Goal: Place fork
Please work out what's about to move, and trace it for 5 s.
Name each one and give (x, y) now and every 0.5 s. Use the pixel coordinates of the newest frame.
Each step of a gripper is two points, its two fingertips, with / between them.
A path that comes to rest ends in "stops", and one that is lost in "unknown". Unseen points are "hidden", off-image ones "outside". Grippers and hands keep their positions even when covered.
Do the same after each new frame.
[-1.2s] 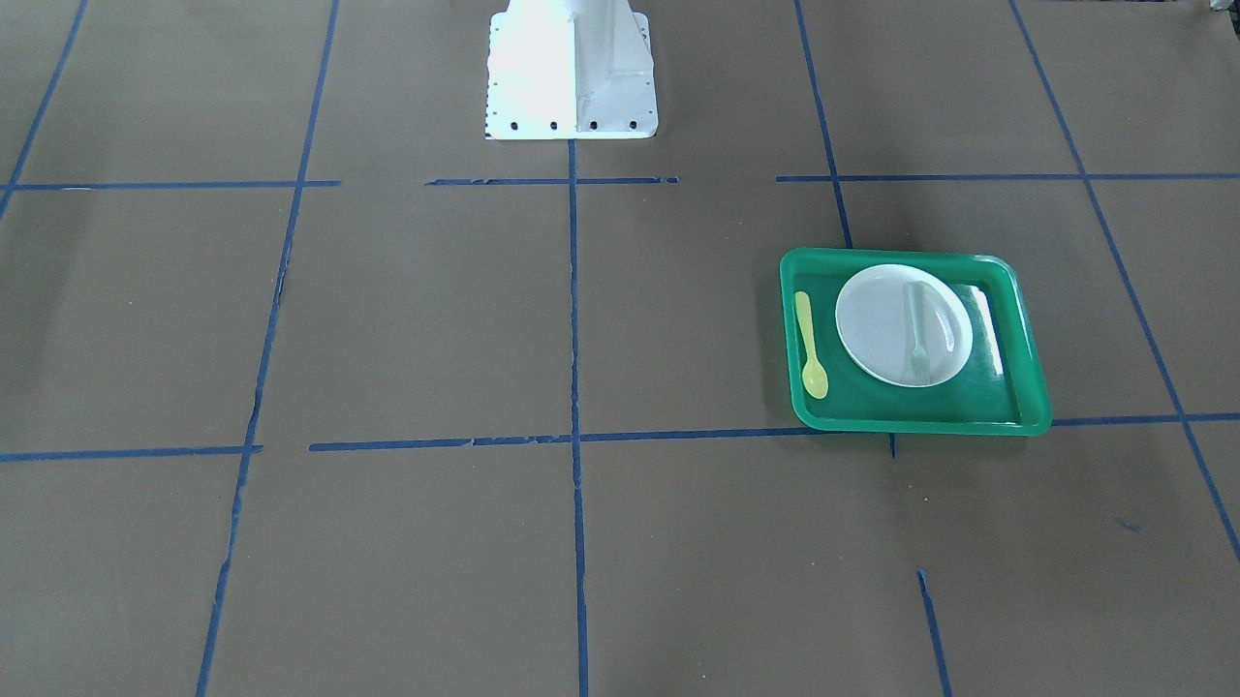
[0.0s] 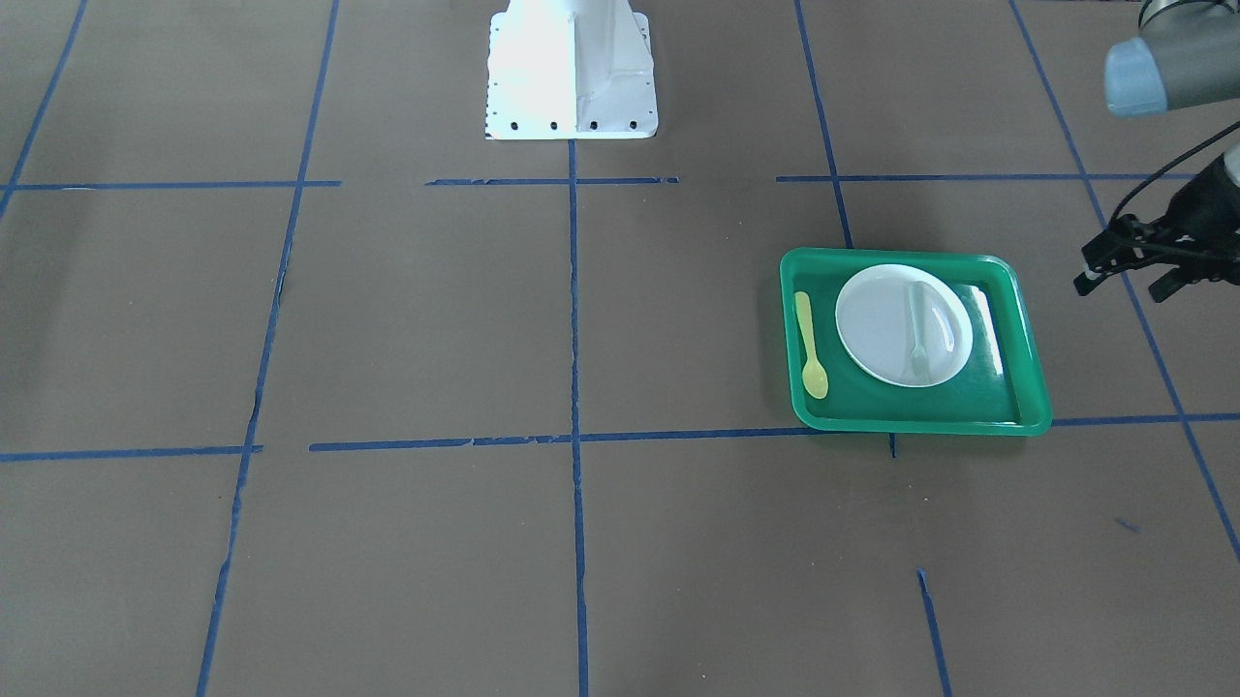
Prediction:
pale translucent plastic fork: (918, 329) (918, 329) (918, 329) (918, 329) (918, 329) (918, 329) (923, 327) (928, 323) (946, 324) (987, 332) (995, 338)
robot's left gripper: (1157, 297)/(1088, 289) (1052, 319)/(983, 308) (982, 342)/(917, 331) (958, 348)/(897, 337) (945, 347)/(895, 338) (941, 347)/(894, 338) (926, 346)/(905, 342) (919, 340)/(910, 339) (958, 335)/(949, 333) (999, 342)/(990, 342) (1004, 343)/(988, 342)

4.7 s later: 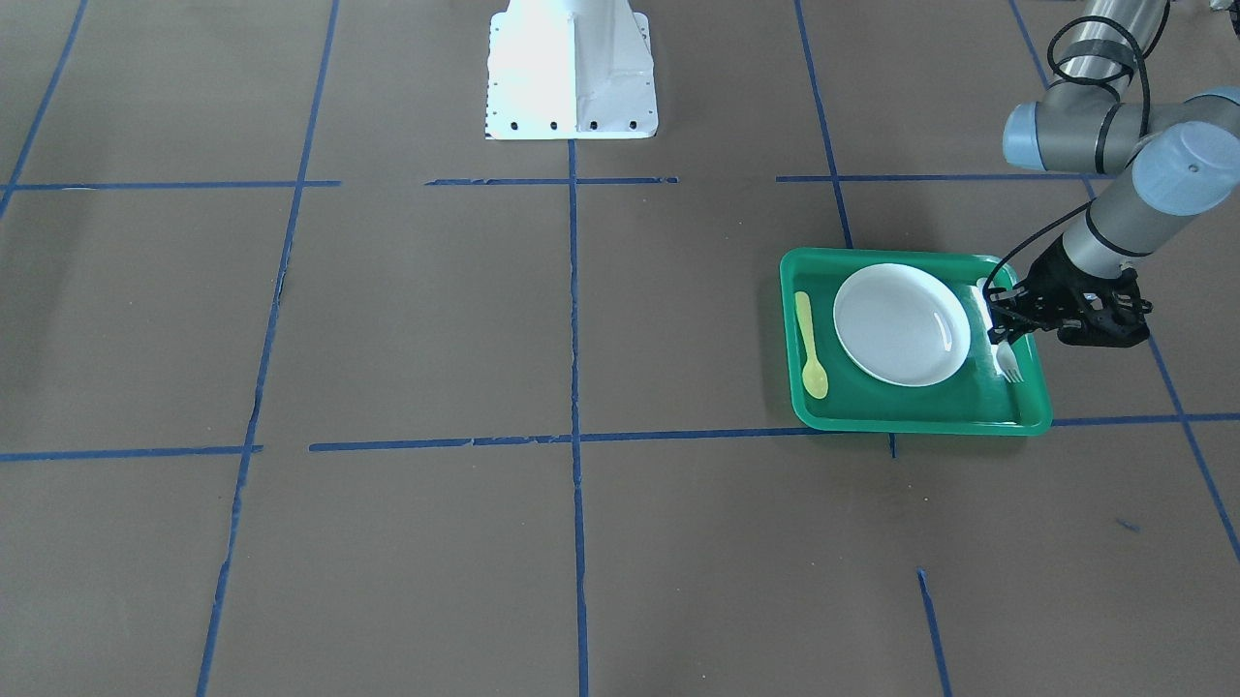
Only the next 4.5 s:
robot's left gripper: (1000, 343)/(991, 342) (1010, 342)/(984, 339) (1081, 336)/(1014, 324) outside/(1169, 315) outside outside outside outside stops

